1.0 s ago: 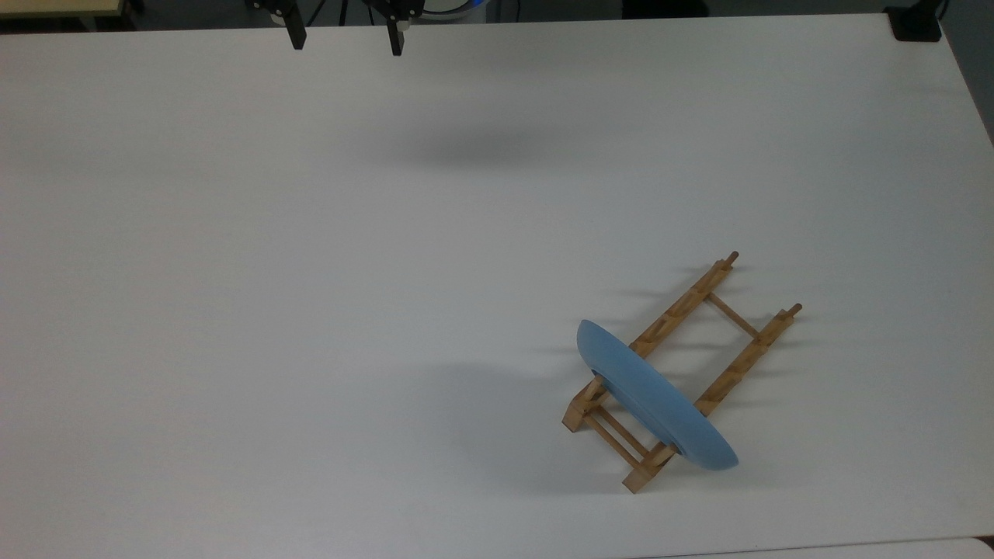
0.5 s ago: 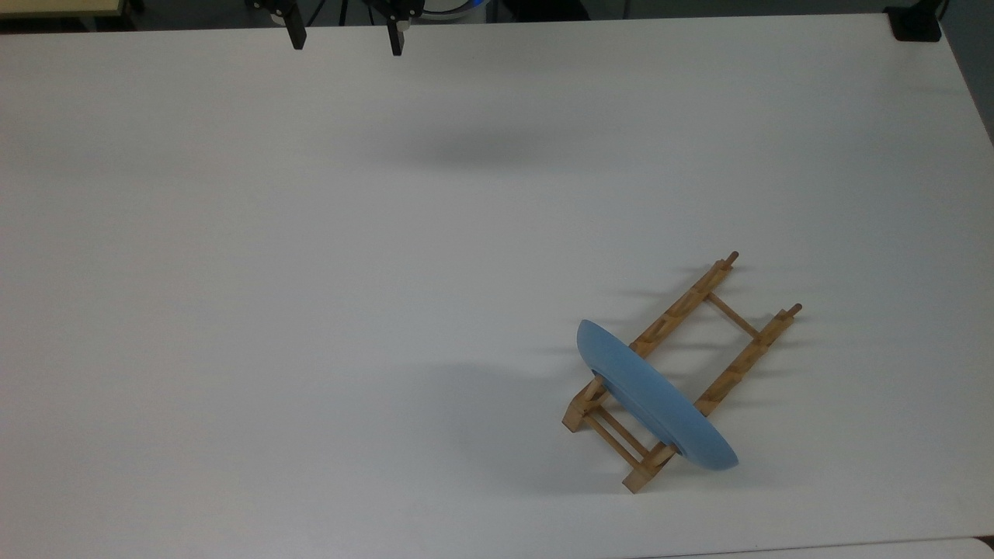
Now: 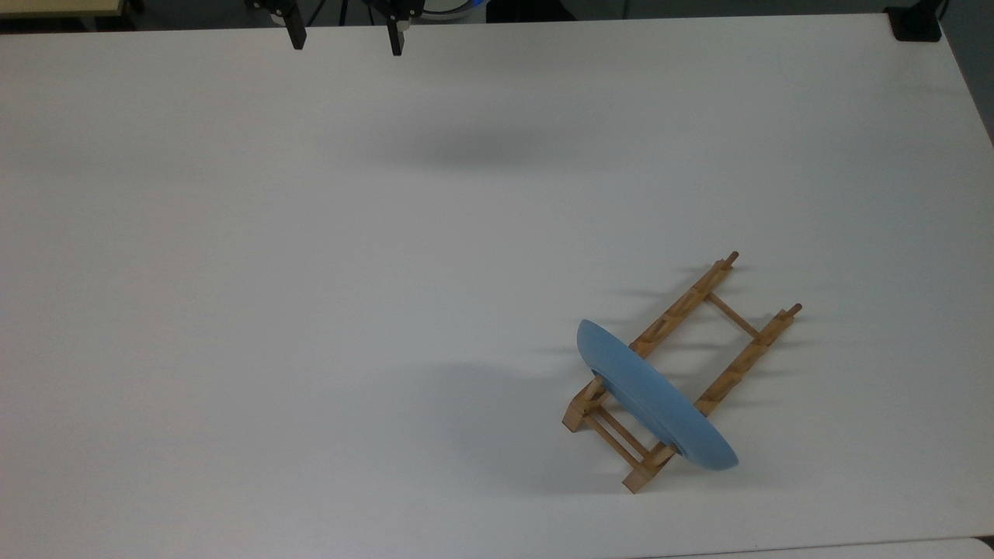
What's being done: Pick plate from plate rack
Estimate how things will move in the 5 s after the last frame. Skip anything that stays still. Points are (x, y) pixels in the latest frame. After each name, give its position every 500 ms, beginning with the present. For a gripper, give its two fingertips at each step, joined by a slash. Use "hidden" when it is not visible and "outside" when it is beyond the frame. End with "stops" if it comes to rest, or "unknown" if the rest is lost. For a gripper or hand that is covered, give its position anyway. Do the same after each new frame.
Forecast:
blue plate: (654, 398) (654, 398) (654, 398) (654, 398) (654, 398) (654, 398) (654, 398) (654, 398) (654, 398) (655, 398) (682, 384)
gripper: (306, 47)/(396, 53) (306, 47)/(396, 53) (307, 48)/(397, 51) (319, 59)/(409, 58) (348, 100)/(446, 96) (412, 174)/(513, 164) (500, 263)/(597, 248) (533, 316)/(622, 304) (547, 340)/(627, 328) (577, 349)/(606, 344) (592, 350)/(602, 349)

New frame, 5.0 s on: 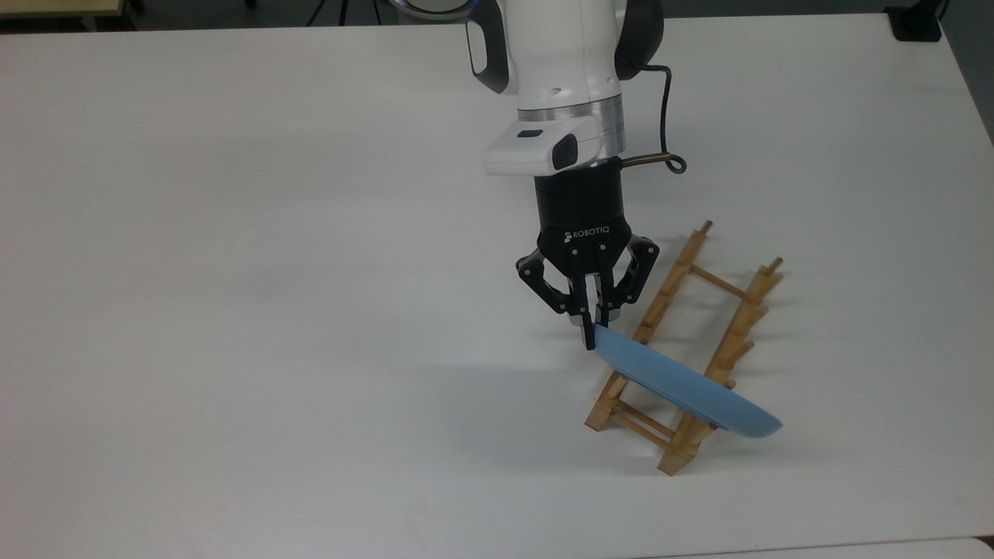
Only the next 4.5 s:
blue plate: (683, 384) (698, 372) (588, 287) (455, 173) (376, 151) (367, 173) (371, 182) stops
gripper: (592, 350)/(602, 349) (594, 340)/(602, 339) (489, 232)/(497, 232) (372, 149)/(379, 149) (292, 141)/(298, 139) (296, 176)/(301, 174) (293, 188)/(302, 186) (239, 166)/(302, 158) (275, 41)/(356, 40) (320, 20)/(408, 29)

